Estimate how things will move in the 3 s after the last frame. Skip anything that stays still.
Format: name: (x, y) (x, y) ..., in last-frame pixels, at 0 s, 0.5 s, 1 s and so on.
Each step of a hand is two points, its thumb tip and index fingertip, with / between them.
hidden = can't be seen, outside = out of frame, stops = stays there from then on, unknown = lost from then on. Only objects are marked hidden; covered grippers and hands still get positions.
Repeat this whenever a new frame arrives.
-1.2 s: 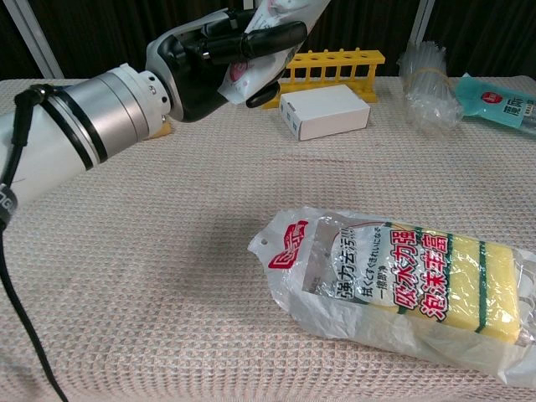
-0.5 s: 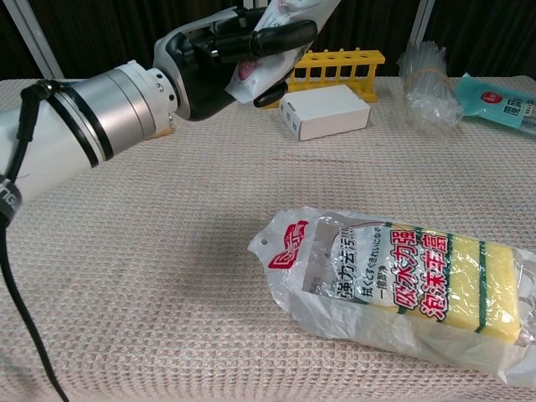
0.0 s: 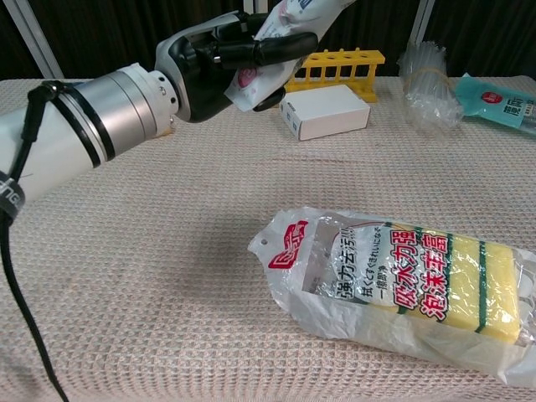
white toothpaste tube: (291, 40) (280, 48) (270, 58) (252, 61) (225, 91) (247, 140) (276, 166)
left robot hand: (315, 41)/(283, 23) (314, 55)/(280, 32) (313, 81)/(275, 45) (293, 94)/(259, 51) (243, 108)/(230, 58) (166, 97)/(167, 40) (85, 73)/(80, 13)

